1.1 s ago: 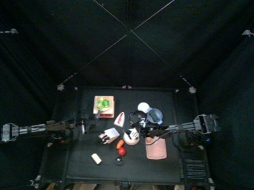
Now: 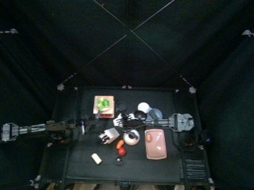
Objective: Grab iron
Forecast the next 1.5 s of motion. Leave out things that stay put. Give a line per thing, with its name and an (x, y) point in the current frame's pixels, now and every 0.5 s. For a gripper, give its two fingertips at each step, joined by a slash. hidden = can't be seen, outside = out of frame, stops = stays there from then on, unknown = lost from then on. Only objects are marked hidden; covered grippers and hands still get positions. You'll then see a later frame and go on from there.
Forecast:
robot's right gripper: (116, 119)/(123, 116) (115, 119)/(123, 117) (117, 118)/(122, 117) (121, 117)/(123, 116)

